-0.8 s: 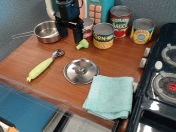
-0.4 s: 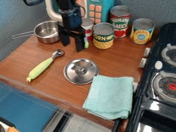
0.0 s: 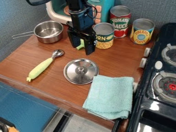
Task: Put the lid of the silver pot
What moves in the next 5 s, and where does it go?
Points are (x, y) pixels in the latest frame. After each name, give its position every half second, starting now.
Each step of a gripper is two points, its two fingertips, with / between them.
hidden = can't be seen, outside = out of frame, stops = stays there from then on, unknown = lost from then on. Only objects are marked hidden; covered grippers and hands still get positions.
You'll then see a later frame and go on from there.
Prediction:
silver pot lid: (81, 71) (81, 71) (81, 71) (81, 71) (81, 71) (81, 71) (81, 71) (82, 72) (85, 66) (83, 52) (76, 39)
black robot gripper: (76, 46)/(90, 53) (76, 49)/(89, 57) (74, 54)/(87, 63) (76, 62)/(88, 72) (76, 65)/(88, 75) (76, 65)/(88, 76) (78, 68)/(86, 74) (79, 71)/(84, 75) (83, 67)/(86, 69) (81, 52)/(85, 55) (74, 39)/(77, 41)

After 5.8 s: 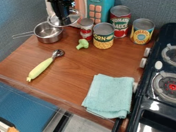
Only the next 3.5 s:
silver pot lid: (64, 17) (57, 20) (51, 23) (48, 25) (47, 26) (47, 28) (48, 29) (48, 29)
black robot gripper: (61, 17)/(65, 19) (55, 20)/(59, 22) (48, 22)/(52, 24) (45, 25)/(49, 26) (45, 26)/(49, 28) (45, 26)/(49, 28) (44, 26)/(50, 28) (42, 20)/(54, 23)

